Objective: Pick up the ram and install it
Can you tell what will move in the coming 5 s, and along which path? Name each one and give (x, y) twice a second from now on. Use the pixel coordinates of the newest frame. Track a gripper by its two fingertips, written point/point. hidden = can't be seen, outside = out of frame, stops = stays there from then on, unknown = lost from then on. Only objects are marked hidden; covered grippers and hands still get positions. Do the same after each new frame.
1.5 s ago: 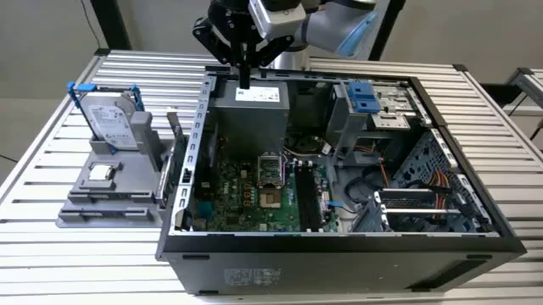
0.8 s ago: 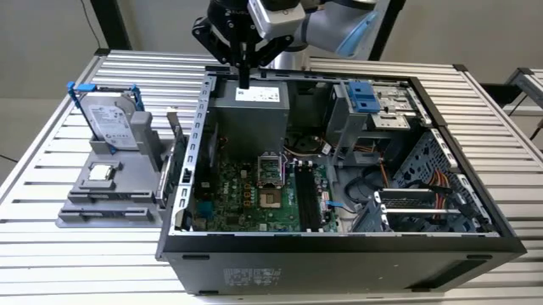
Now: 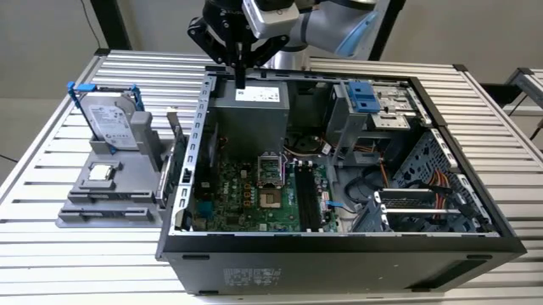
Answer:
gripper: (242, 86)/(242, 86) (239, 86)/(239, 86) (236, 86)/(236, 86) (235, 86)/(235, 86) (234, 86)/(234, 86) (233, 86)/(233, 86) (232, 86)/(232, 86) (229, 86)/(229, 86) (227, 86)/(227, 86) (224, 86)/(224, 86) (221, 86)/(221, 86)

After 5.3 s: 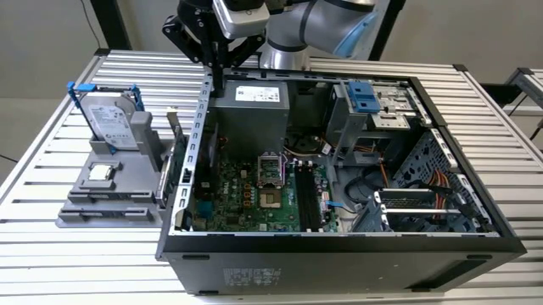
gripper: (221, 86)/(221, 86) (219, 85)/(219, 85) (217, 85)/(217, 85) (216, 85)/(216, 85) (211, 85)/(211, 85) (206, 85)/(206, 85) (202, 85)/(202, 85) (199, 85)/(199, 85) stops

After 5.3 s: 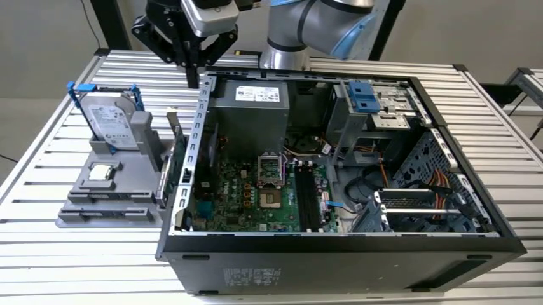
gripper: (196, 85)/(196, 85) (195, 85)/(195, 85) (194, 85)/(194, 85) (192, 85)/(192, 85) (189, 85)/(189, 85) (186, 85)/(186, 85) (183, 85)/(183, 85) (180, 85)/(180, 85) (176, 84)/(176, 84) (171, 84)/(171, 84) (167, 84)/(167, 84)

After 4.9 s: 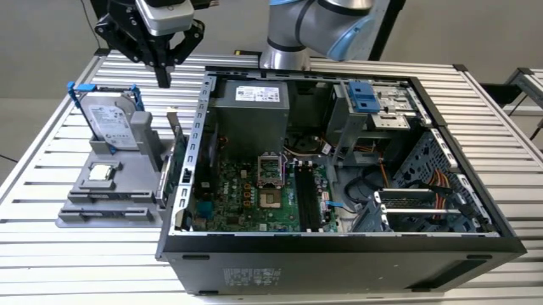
gripper: (167, 84)/(167, 84) (163, 84)/(163, 84) (157, 84)/(157, 84) (151, 84)/(151, 84) (144, 84)/(144, 84) (138, 83)/(138, 83) (134, 83)/(134, 83) (130, 83)/(130, 83) (127, 83)/(127, 83) (123, 83)/(123, 83) (117, 83)/(117, 83)

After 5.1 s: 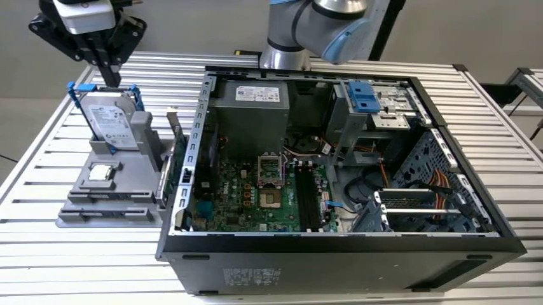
gripper: (116, 83)/(116, 83) (111, 83)/(111, 83) (105, 83)/(105, 83) (100, 83)/(100, 83) (95, 83)/(95, 83) (91, 83)/(91, 83) stops

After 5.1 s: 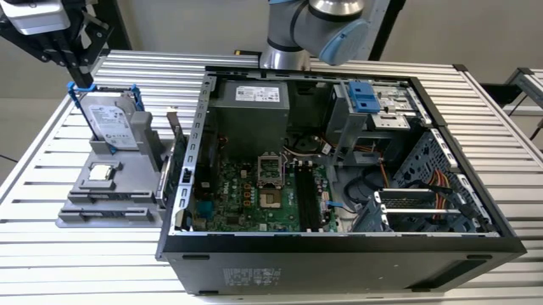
gripper: (87, 84)/(87, 84) (86, 86)/(86, 86) (85, 88)/(85, 88) (83, 91)/(83, 91) (82, 93)/(82, 93) (81, 96)/(81, 96) (79, 98)/(79, 98) (78, 101)/(78, 101) (77, 103)/(77, 103) stops

